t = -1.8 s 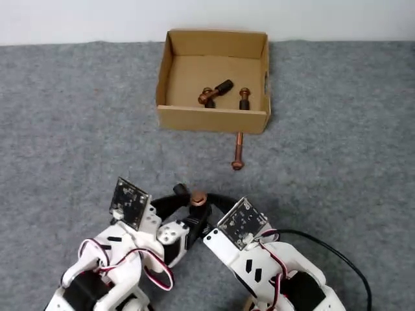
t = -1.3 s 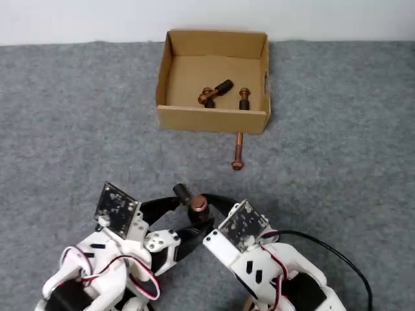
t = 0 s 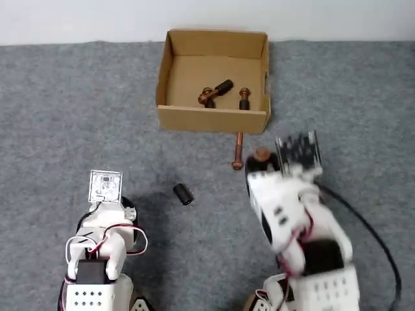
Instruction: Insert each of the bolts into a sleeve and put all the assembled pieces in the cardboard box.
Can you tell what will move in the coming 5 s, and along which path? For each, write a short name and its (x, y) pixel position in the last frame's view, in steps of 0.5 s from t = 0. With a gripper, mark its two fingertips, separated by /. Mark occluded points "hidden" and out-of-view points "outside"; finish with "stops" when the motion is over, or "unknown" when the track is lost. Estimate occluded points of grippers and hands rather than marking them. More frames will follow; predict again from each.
copper bolt: (261, 159) (239, 83) (225, 79) (222, 89) (220, 95) (220, 95) (220, 95) (220, 95) (220, 95) hidden (220, 95)
black sleeve: (261, 166) (239, 88) hidden hidden hidden hidden (225, 104) (225, 104) (225, 104) hidden (225, 104)
black sleeve: (183, 194) (183, 194) (183, 194) (183, 194) (183, 194) (183, 194) (183, 194) (183, 194) (180, 191) hidden (260, 159)
right gripper: (251, 161)/(268, 157) (231, 86)/(246, 83) (222, 87)/(234, 84) (222, 96)/(239, 90) (220, 103)/(238, 96) (201, 130)/(219, 122) (178, 190)/(195, 180) (176, 200)/(193, 192) (176, 194)/(187, 188) (207, 167)/(219, 161) (254, 161)/(267, 158)

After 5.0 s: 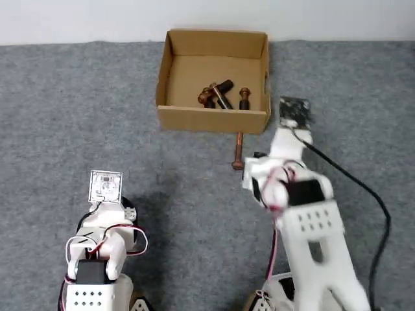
black sleeve: (260, 159) (275, 178) (293, 192) (298, 192) stops
copper bolt: (239, 151) (239, 151) (239, 151) (239, 151) (239, 151) (239, 151) (239, 151) (237, 147) (236, 144) hidden (220, 173)
left gripper: (121, 198)/(126, 200) (120, 197)/(125, 198) (123, 179)/(128, 180) (140, 140)/(147, 140) (185, 135)/(193, 136) (210, 142)/(221, 145) (226, 145)/(239, 149) (233, 143)/(244, 147) (234, 136)/(241, 140) (211, 146)/(219, 149) (179, 171)/(194, 177)
right gripper: (254, 161)/(267, 158) (267, 180)/(282, 181) (283, 192)/(299, 197) (287, 192)/(303, 198) stops

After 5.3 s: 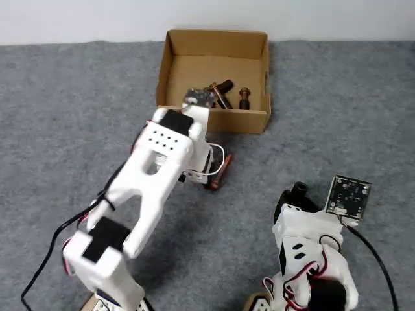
copper bolt: (220, 173) (220, 173) (220, 173) (204, 175) (166, 181) (128, 187) (131, 195) (132, 201) stops
left gripper: (185, 176)/(209, 187) (197, 172)/(223, 182) (208, 172)/(222, 180) (199, 175)/(207, 181) (164, 182)/(170, 189) (128, 188)/(132, 197) (129, 189)/(132, 198) (129, 189)/(132, 199) (130, 184)/(133, 197) (131, 179)/(134, 194) (134, 188)/(138, 206)

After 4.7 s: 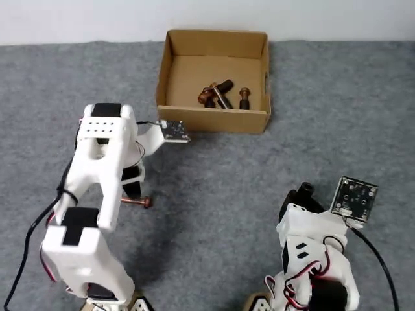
black sleeve: (304, 193) (304, 193) (304, 193) (304, 193) (292, 192) (278, 191) (255, 195) (226, 203) (212, 206) (210, 209) (208, 209)
copper bolt: (133, 201) (133, 202) (132, 205) hidden hidden (140, 196) (140, 185) (141, 166) (174, 174) (192, 183) (198, 190)
left gripper: (131, 181)/(136, 198) (136, 192)/(140, 211) (137, 197)/(141, 208) (130, 206)/(132, 213) (132, 201)/(137, 207) (136, 194)/(145, 198) (134, 179)/(146, 181) (127, 161)/(143, 159) (158, 166)/(176, 166) (177, 174)/(195, 176) (184, 182)/(206, 187)
right gripper: (293, 192)/(309, 199) (293, 192)/(309, 199) (293, 192)/(309, 199) (293, 192)/(309, 199) (282, 192)/(298, 197) (268, 192)/(284, 195) (245, 198)/(261, 198) (218, 208)/(233, 203) (204, 211)/(219, 203) (202, 212)/(217, 202) (200, 211)/(215, 200)

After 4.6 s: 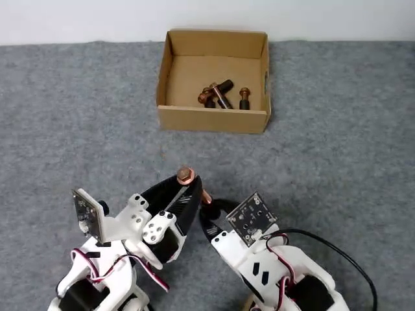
black sleeve: (210, 209) (208, 209) (206, 208) (213, 202) (236, 189) (255, 178) hidden hidden hidden hidden hidden
copper bolt: (195, 185) (198, 192) (202, 198) (213, 197) (237, 183) (254, 165) (243, 132) (232, 99) (224, 73) hidden hidden
left gripper: (180, 176)/(198, 178) (185, 184)/(208, 190) (191, 192)/(218, 202) (182, 189)/(208, 201) (152, 172)/(166, 178) (127, 160)/(132, 161) (124, 168)/(129, 168) (122, 175)/(126, 176) (119, 181)/(124, 182) stops
right gripper: (202, 212)/(217, 202) (200, 210)/(215, 199) (199, 209)/(213, 196) (207, 202)/(221, 189) (229, 186)/(245, 179) (245, 167)/(262, 164) (236, 136)/(252, 132) (227, 104)/(241, 101) (220, 83)/(233, 78) (223, 102)/(236, 95) (226, 107)/(241, 99)

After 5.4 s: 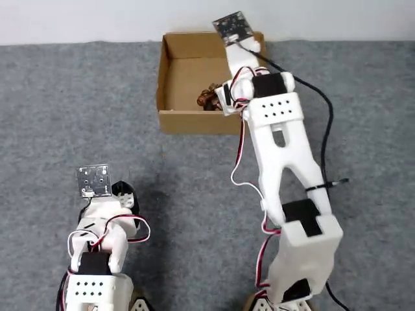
left gripper: (119, 181)/(124, 182) (120, 190)/(125, 190) stops
right gripper: (228, 102)/(247, 95) (242, 110)/(262, 107) (255, 149)/(273, 148) (269, 195)/(283, 196) (276, 209)/(287, 209) (280, 215)/(288, 215) (283, 224)/(289, 224) (286, 230)/(292, 230) stops

